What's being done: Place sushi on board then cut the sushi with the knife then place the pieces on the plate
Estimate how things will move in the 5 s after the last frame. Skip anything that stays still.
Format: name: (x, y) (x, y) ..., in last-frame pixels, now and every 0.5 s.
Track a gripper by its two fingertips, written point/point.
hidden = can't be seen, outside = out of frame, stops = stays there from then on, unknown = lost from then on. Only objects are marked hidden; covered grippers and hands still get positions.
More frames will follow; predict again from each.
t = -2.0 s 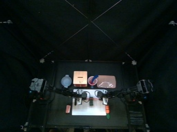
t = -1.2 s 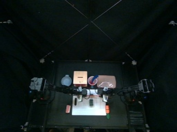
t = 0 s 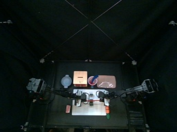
red toy knife: (94, 101) (94, 101) (94, 101) (94, 101) (94, 100) (94, 101) (94, 103) (94, 103) (94, 103) (93, 105) (94, 106)
robot's left gripper: (86, 100)/(86, 103) (86, 101)/(86, 103) (86, 101)/(86, 103) (86, 100)/(86, 102) (86, 99)/(86, 102) (86, 102)/(86, 104) (86, 102)/(85, 105) (86, 103)/(85, 105) (86, 103)/(85, 105) (85, 104)/(85, 106) (85, 105)/(85, 108)
robot's right gripper: (102, 101)/(102, 101) (102, 101)/(102, 101) (103, 102)/(103, 102) (103, 100)/(103, 100) (102, 100)/(102, 100) (102, 103)/(102, 102) (102, 103)/(102, 103) (102, 103)/(102, 103) (103, 104)/(103, 103) (103, 106)/(103, 106) (102, 107)/(102, 107)

